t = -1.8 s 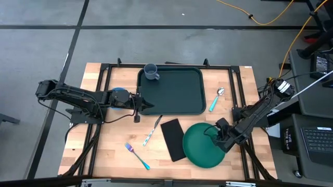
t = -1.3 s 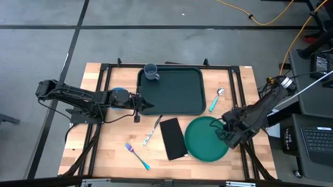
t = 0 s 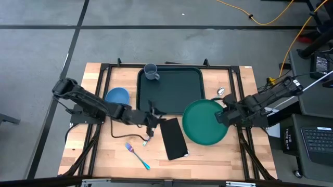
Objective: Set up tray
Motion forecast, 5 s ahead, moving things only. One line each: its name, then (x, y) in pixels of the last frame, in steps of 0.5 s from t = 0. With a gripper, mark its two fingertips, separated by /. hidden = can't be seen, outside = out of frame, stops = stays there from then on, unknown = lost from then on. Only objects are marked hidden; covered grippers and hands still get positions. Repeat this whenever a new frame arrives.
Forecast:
green plate: (205, 122) (201, 120) (198, 118) (196, 118) (195, 119) (193, 119) (188, 115) (180, 110) (170, 101) (166, 93) (160, 92)
robot's left gripper: (167, 115)/(167, 119) (176, 120)/(175, 124) (176, 124)/(175, 127) (177, 122)/(175, 125) (175, 122)/(173, 125) (174, 126)/(173, 127) (170, 126)/(170, 126) (164, 123)/(164, 123) (157, 116)/(157, 116) (156, 109)/(156, 109) (152, 108)/(152, 108)
robot's right gripper: (224, 112)/(224, 112) (220, 109)/(220, 109) (217, 108)/(217, 108) (215, 108)/(215, 108) (213, 109)/(213, 109) (211, 108)/(212, 108) (210, 105)/(212, 103) (211, 102)/(212, 101) (206, 97)/(206, 97) (191, 101)/(191, 101) (189, 103)/(189, 103)

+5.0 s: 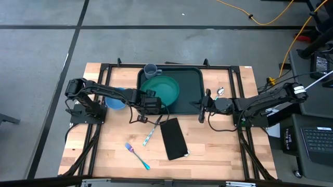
robot's left gripper: (152, 108)/(152, 108) (151, 110)/(151, 111) (151, 113)/(151, 113) (150, 114)/(150, 114) (150, 113)/(150, 114) (154, 111)/(153, 114) (146, 106)/(145, 109) (136, 104)/(137, 107) (126, 103)/(130, 107) (122, 105)/(125, 110) (122, 105)/(126, 109)

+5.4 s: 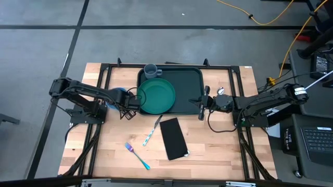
blue bowl: (118, 99) (118, 99) (118, 99) (118, 99) (119, 96) (127, 92) (138, 89) (148, 91) (153, 90) stops
robot's left gripper: (122, 104)/(126, 108) (123, 104)/(126, 108) (123, 105)/(126, 109) (124, 106)/(125, 108) (124, 107)/(124, 107) (131, 104)/(131, 104) (141, 103)/(141, 104) (148, 105)/(148, 105) (153, 101)/(153, 102) stops

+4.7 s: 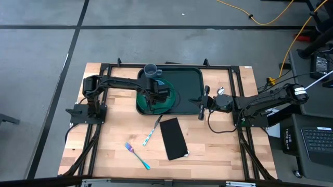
robot's left gripper: (153, 102)/(153, 102) (153, 101)/(153, 102) (153, 99)/(153, 102) (150, 93)/(149, 96) (147, 92)/(147, 95) (144, 98)/(144, 101) (143, 100)/(143, 104) (143, 101)/(143, 102) stops
robot's right gripper: (189, 100)/(189, 100) (189, 101)/(189, 100) (189, 101)/(189, 100) (189, 101)/(189, 100) (189, 101)/(189, 101) (189, 101)/(189, 101) (189, 101)/(189, 101) (189, 101)/(189, 101) (189, 110)/(189, 107) (186, 130)/(186, 127) (185, 153)/(184, 150)

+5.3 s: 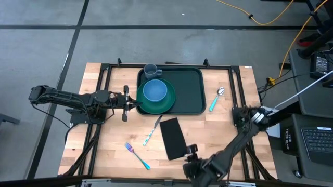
robot's right gripper: (186, 164)/(186, 161) (190, 168)/(188, 162) (187, 163)/(185, 156) (185, 158)/(183, 152) (185, 157)/(183, 151) (186, 155)/(184, 149) (186, 154)/(183, 148) (184, 154)/(183, 150) (181, 151)/(181, 151) (183, 149)/(183, 148) (185, 144)/(185, 144)

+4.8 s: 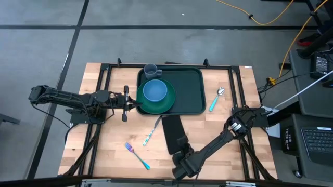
black napkin: (174, 134) (176, 137) (178, 138) (183, 126) (197, 106) (197, 94) (192, 83) (190, 82) (189, 83) (188, 85) (188, 87)
robot's right gripper: (185, 146)/(184, 146) (184, 143)/(183, 142) (184, 137)/(184, 137) (190, 126)/(190, 126) (208, 102)/(208, 101) (205, 91)/(205, 90) (198, 78)/(198, 77) (196, 70)/(195, 69) (193, 78)/(193, 78) (195, 87)/(195, 86) (195, 91)/(195, 90)

